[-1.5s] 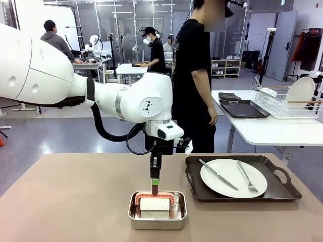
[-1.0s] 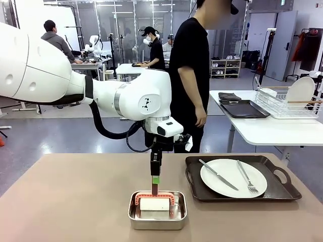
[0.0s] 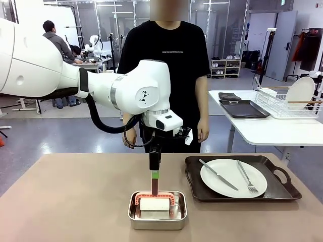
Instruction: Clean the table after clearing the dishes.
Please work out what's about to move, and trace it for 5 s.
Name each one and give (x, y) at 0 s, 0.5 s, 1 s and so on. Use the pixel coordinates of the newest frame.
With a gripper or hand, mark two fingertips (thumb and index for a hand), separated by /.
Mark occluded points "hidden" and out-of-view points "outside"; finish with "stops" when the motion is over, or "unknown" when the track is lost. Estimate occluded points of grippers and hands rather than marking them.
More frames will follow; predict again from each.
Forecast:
hand on the left: (134, 144)/(133, 149) (131, 146)/(129, 150) (127, 147)/(125, 152) (124, 149)/(122, 153) (115, 150)/(113, 155) (124, 150)/(122, 155) (127, 150)/(125, 155) (130, 151)/(127, 156) (129, 151)/(127, 156) (130, 151)/(127, 156) (143, 150)/(141, 155)
hand on the right: (199, 138)/(199, 142) (192, 141)/(194, 146) (186, 145)/(188, 150) (180, 149)/(182, 153) (171, 150)/(174, 155) (177, 150)/(180, 155) (180, 150)/(183, 155) (182, 151)/(184, 155) (182, 151)/(185, 156) (182, 151)/(185, 156) (206, 154)/(211, 157)
robot's left gripper: (156, 177)/(159, 162) (156, 177)/(159, 162) (144, 144)/(142, 136) (100, 125)/(95, 125) (37, 119)/(35, 131) (35, 121)/(33, 134) (16, 108)/(20, 129) outside outside outside outside

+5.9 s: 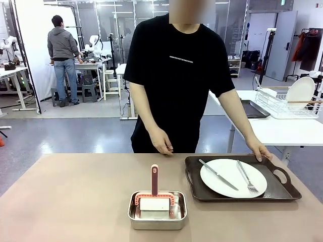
dark brown tray with handles: (241, 178) (224, 166) (209, 150) (216, 122) (229, 105) (239, 105) (244, 108) stops
white plate: (234, 178) (220, 165) (209, 148) (216, 121) (229, 104) (239, 104) (243, 107) (244, 107) (244, 107) hidden hidden
silver knife: (219, 175) (208, 164) (199, 150) (210, 123) (227, 107) (239, 106) (244, 108) (245, 108) (245, 108) hidden hidden
silver fork: (247, 177) (231, 162) (216, 144) (219, 117) (229, 102) (238, 102) (242, 106) (242, 106) (242, 106) hidden hidden
dark grey dishcloth: hidden hidden (229, 97) (229, 97) hidden (229, 97) (229, 97) (229, 97) (229, 96) (229, 92) (228, 89)
hand on the left: (172, 149)/(172, 155) (170, 151)/(170, 157) (168, 147)/(168, 154) (188, 126)/(185, 131) (217, 111)/(212, 115) (234, 109)/(230, 113) (236, 114)/(233, 118) (225, 120)/(222, 124) (212, 125)/(208, 129) outside outside
hand on the right: (260, 161)/(270, 159) (235, 147)/(243, 145) (211, 131)/(218, 129) (204, 109)/(209, 107) (209, 96)/(212, 95) outside (220, 97)/(222, 96) (220, 96)/(222, 95) (219, 93)/(222, 92) (222, 90)/(224, 88) (224, 87)/(226, 84)
robot's right gripper: outside outside outside outside outside outside outside outside (313, 122)/(311, 104) (258, 116)/(253, 108) (224, 142)/(220, 147)

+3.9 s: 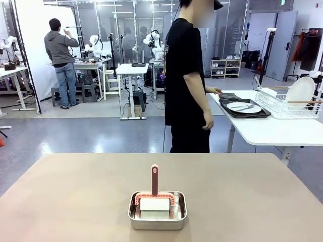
dark grey dishcloth: (229, 97) (229, 93) (228, 90) (228, 87) hidden hidden (239, 93) hidden hidden hidden hidden
hand on the right: (219, 94)/(222, 92) (221, 91)/(224, 89) (223, 87)/(226, 85) (225, 85)/(228, 82) outside outside outside outside outside outside outside
robot's right gripper: (322, 129)/(322, 109) (268, 114)/(264, 104) (228, 136)/(224, 139) (215, 162)/(213, 175) (216, 162)/(214, 175) (204, 159)/(203, 173) (168, 164)/(169, 179) (166, 165)/(169, 180) (161, 167)/(161, 182) (156, 171)/(156, 187) (158, 172)/(157, 188)

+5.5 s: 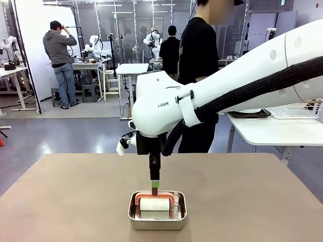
pink lint roller: (155, 193) (155, 193) (155, 193) (155, 193) (156, 186) (164, 173) (180, 163) (194, 168) (201, 168) (204, 165) (207, 162)
dark grey dishcloth: hidden hidden hidden hidden hidden (237, 94) (237, 91) (239, 86) (236, 85) (230, 85) (224, 86)
hand on the left: outside outside outside outside outside outside (243, 88)/(240, 95) (243, 85)/(241, 90) (241, 82)/(240, 87) (237, 81)/(238, 87) (234, 80)/(236, 86)
hand on the right: outside outside outside outside outside (235, 98)/(238, 97) (227, 85)/(231, 83) outside outside outside (220, 78)/(223, 78)
robot's right gripper: (156, 173)/(155, 186) (157, 177)/(156, 185) (157, 180)/(157, 182) (157, 181)/(157, 181) (157, 176)/(157, 180) (165, 159)/(164, 162) (193, 144)/(190, 147) (207, 155)/(203, 157) (208, 153)/(204, 155) (220, 149)/(214, 148) (217, 153)/(212, 150)

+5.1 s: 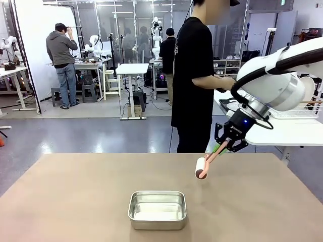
pink lint roller: (208, 161) (204, 166) (202, 171) (204, 173) (208, 174) (211, 175) (226, 174) (239, 174) (248, 173) (256, 173) (264, 172)
white plate: (244, 107) (244, 107) (244, 107) (244, 107) (244, 107) (244, 107) (243, 107) (243, 107) (242, 105) (241, 103) (241, 101)
silver knife: hidden hidden (233, 78) (239, 79) (249, 82) (259, 85) stops
dark grey dishcloth: (223, 86) (222, 84) (224, 86) (228, 89) (232, 91) (236, 92) (237, 93) (238, 94) (239, 94) (241, 95) (242, 95)
hand on the left: (233, 80)/(235, 86) (230, 78)/(230, 85) (233, 80)/(232, 87) (238, 84)/(236, 91) (241, 87)/(238, 94) (244, 90)/(240, 97) (244, 88)/(241, 97) (245, 87)/(242, 97) (246, 87)/(244, 96) (246, 88)/(247, 95) (247, 88)/(249, 94)
hand on the right: (220, 78)/(223, 78) (223, 76)/(226, 75) (231, 76)/(235, 74) (241, 78)/(245, 75) (250, 78)/(254, 76) (259, 79)/(262, 78) (241, 92)/(245, 92) (227, 103)/(231, 103) outside outside outside
robot's right gripper: (219, 154)/(214, 151) (216, 160)/(212, 157) (213, 164)/(210, 161) (212, 169)/(208, 165) (215, 171)/(211, 167) (224, 171)/(220, 168) (237, 169)/(233, 167) (253, 166)/(248, 164) (258, 165)/(253, 164) (258, 165)/(253, 164) (258, 162)/(253, 161)

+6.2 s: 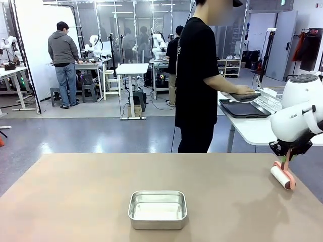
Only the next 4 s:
pink lint roller: (284, 171) (289, 166) (294, 146) (294, 139) (294, 141) (294, 141) (278, 134) (258, 125) (242, 118)
white plate: (239, 96) (236, 92) (245, 84) (258, 72) (280, 68) (289, 86) (292, 90) (293, 92) (295, 93)
dark grey dishcloth: (245, 96) (241, 103) (231, 94) (225, 90) (233, 94) (231, 98) (232, 95) (233, 90) (235, 87)
hand on the left: (248, 89)/(255, 91) (248, 98)/(255, 101) (241, 89)/(244, 93) (236, 85)/(233, 91) (243, 95)/(241, 100) (237, 97)/(241, 102) (236, 91)/(241, 98) (238, 84)/(240, 93) (239, 78)/(240, 89)
hand on the right: outside outside (230, 82)/(229, 84) (243, 75)/(242, 77) (269, 67)/(270, 63) (283, 78)/(286, 75) outside outside outside
robot's right gripper: (289, 160)/(283, 160) (295, 155)/(289, 155) (301, 134)/(295, 134) (301, 128)/(295, 128) (301, 129)/(295, 129) (301, 129)/(295, 129) (301, 129)/(295, 129) (291, 124)/(285, 124) (248, 105)/(244, 106)

